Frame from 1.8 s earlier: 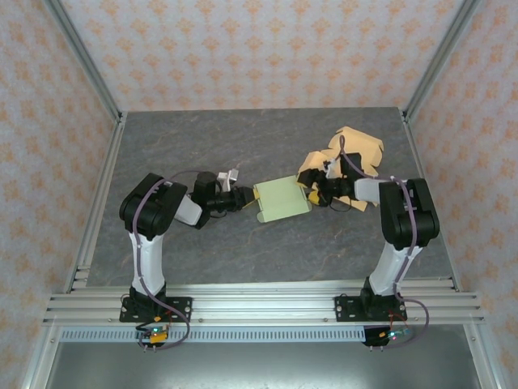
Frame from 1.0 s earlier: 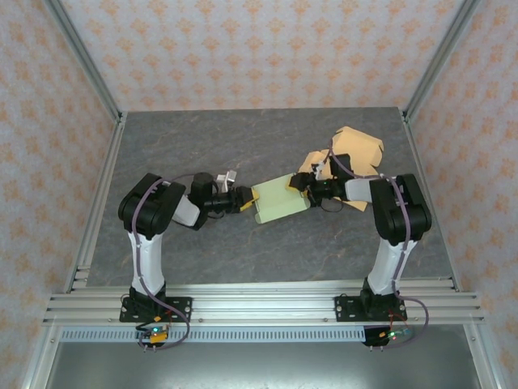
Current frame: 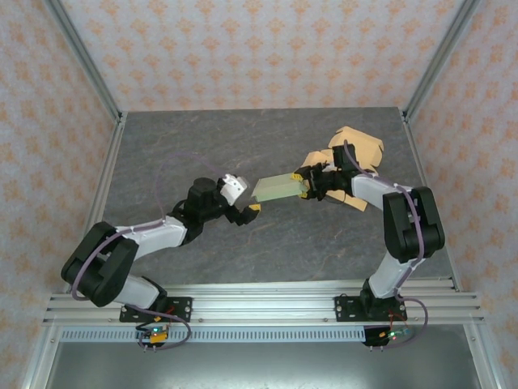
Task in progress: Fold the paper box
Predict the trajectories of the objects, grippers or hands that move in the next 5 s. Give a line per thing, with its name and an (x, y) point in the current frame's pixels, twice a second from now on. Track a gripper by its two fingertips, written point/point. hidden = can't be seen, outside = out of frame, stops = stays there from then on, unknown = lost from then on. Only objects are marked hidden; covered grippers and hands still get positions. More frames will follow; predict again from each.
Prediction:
green paper box: (279, 187) (280, 187) (285, 189) (284, 201) (285, 207) (285, 208) (285, 207) stops
robot's left gripper: (242, 184)/(259, 205) (253, 184)/(264, 204) (263, 188)/(267, 199) (264, 195)/(267, 207) (261, 205)/(263, 217) (262, 205)/(264, 219) (265, 204)/(268, 216) (267, 201)/(270, 213) stops
robot's right gripper: (292, 179)/(295, 189) (292, 180)/(295, 190) (292, 177)/(297, 192) (310, 172)/(318, 193) (315, 198)/(334, 201) (311, 198)/(323, 197) (307, 194)/(313, 192) (306, 187)/(309, 187) (306, 188)/(309, 188) (307, 193)/(309, 193) (303, 196)/(312, 195)

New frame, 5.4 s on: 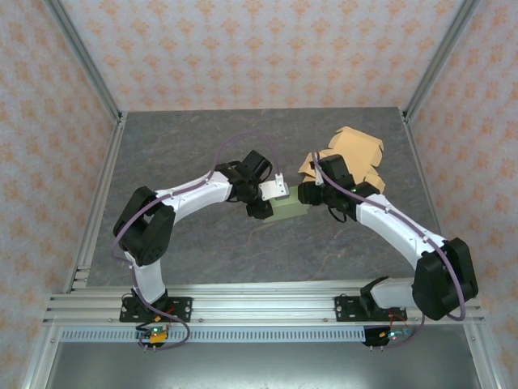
robot's left gripper: (267, 202)/(270, 212) (267, 201)/(270, 212) (267, 201)/(270, 211) (268, 201)/(270, 211) (269, 200)/(271, 210) (269, 201)/(269, 211) (268, 202)/(267, 213) (268, 204)/(266, 215) (258, 194)/(260, 208) (243, 179)/(255, 194) (253, 175)/(266, 183)
robot's right gripper: (302, 192)/(315, 190) (305, 192)/(309, 191) (308, 191)/(310, 191) (310, 194)/(310, 194) (310, 198)/(323, 198) (306, 206)/(325, 196) (303, 217)/(313, 196) (300, 217)/(304, 204) (294, 213)/(298, 202) (296, 209)/(301, 200) (299, 207)/(305, 198)

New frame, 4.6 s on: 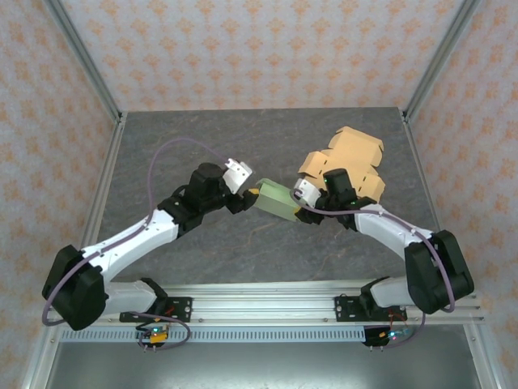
robot's left gripper: (243, 177)/(257, 191) (256, 170)/(272, 178) (260, 173)/(278, 170) (264, 178)/(278, 173) (264, 178)/(280, 174) (265, 177)/(281, 171) (263, 179)/(279, 175) (257, 182)/(275, 174) (254, 185)/(269, 179) (252, 193)/(265, 188) (254, 192)/(267, 186)
robot's right gripper: (296, 211)/(301, 201) (300, 208)/(306, 199) (299, 208)/(304, 199) (299, 208)/(304, 199) (299, 208)/(304, 199) (299, 208)/(304, 199) (298, 208)/(303, 199) (297, 208)/(301, 199) (296, 207)/(301, 198) (292, 211)/(301, 196) (299, 190)/(323, 173)

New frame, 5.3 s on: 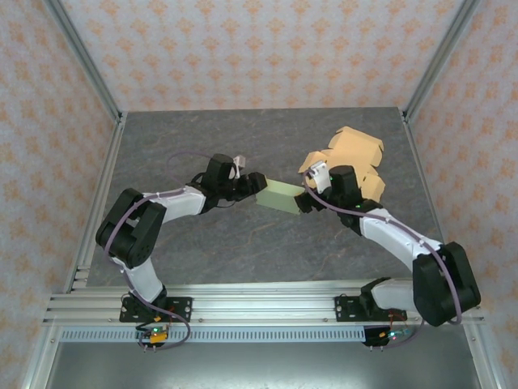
green paper box: (280, 197) (280, 196) (280, 196) (280, 197) (277, 204) (274, 205) (271, 203) (254, 187) (223, 151) (222, 139) (218, 136)
robot's left gripper: (254, 190)/(266, 184) (255, 190)/(267, 184) (254, 190)/(267, 184) (254, 190)/(267, 185) (230, 213)/(250, 209) (223, 185)/(248, 181) (208, 175)/(233, 166) (176, 185)/(198, 169) (168, 194)/(189, 176) (177, 200)/(195, 181) (177, 204)/(195, 185)
robot's right gripper: (300, 195)/(323, 180) (299, 190)/(322, 175) (299, 181)/(322, 164) (301, 184)/(324, 166) (305, 175)/(332, 159) (324, 177)/(344, 198) (290, 194)/(299, 220) (252, 179)/(261, 193) (236, 157)/(243, 164) (233, 137)/(241, 145) (230, 128)/(240, 134)

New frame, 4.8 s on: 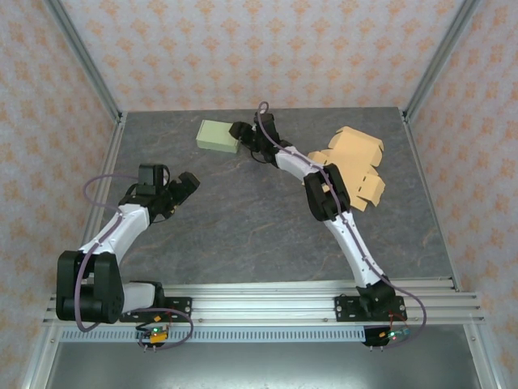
tan cardboard box blank: (345, 168) (345, 168) (345, 168) (345, 168) (345, 168) (345, 167) (344, 162) (344, 156) (344, 156) (342, 157) (333, 160)
robot's left gripper: (177, 203)/(195, 184) (177, 207)/(195, 188) (177, 206)/(195, 188) (190, 187)/(214, 176) (228, 189)/(253, 185) (239, 188)/(264, 184) (236, 188)/(262, 185) (236, 186)/(262, 184) (257, 170)/(283, 168) (276, 175)/(299, 172) (275, 176)/(297, 174)
robot's right gripper: (230, 130)/(240, 137) (226, 125)/(237, 131) (221, 124)/(231, 130) (273, 109)/(294, 119) (371, 181)/(379, 205) (372, 184)/(366, 207) (369, 183)/(366, 193) (372, 165)/(372, 166) (372, 159)/(383, 178) (362, 150)/(378, 162) (347, 162)/(359, 171)

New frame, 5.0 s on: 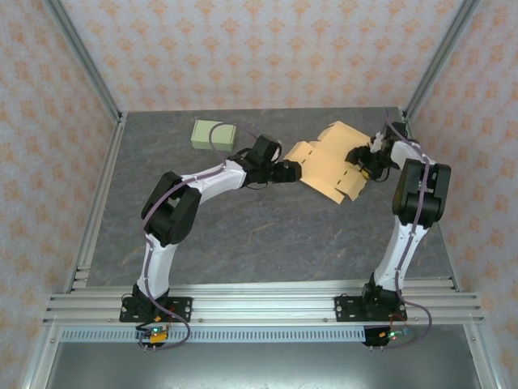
tan cardboard box blank: (333, 160) (308, 168) (303, 169) (301, 170) (295, 173) (289, 171) (280, 171) (270, 170) (248, 177) (209, 198) (184, 223)
robot's left gripper: (275, 176)/(297, 174) (260, 184)/(283, 183) (260, 186)/(282, 183) (262, 186)/(283, 183) (261, 183)/(282, 179) (229, 167)/(249, 158) (226, 168)/(239, 146) (234, 162)/(235, 152) (211, 163)/(211, 162) (171, 167)/(172, 166) (180, 178)/(180, 178)
robot's right gripper: (346, 163)/(358, 172) (315, 181)/(325, 190) (306, 179)/(311, 185) (305, 188)/(312, 196) (291, 187)/(294, 192) (291, 180)/(291, 180) (286, 159)/(287, 159) (267, 166)/(267, 166) (259, 165)/(267, 172) (270, 162)/(282, 161) (278, 154)/(293, 155)

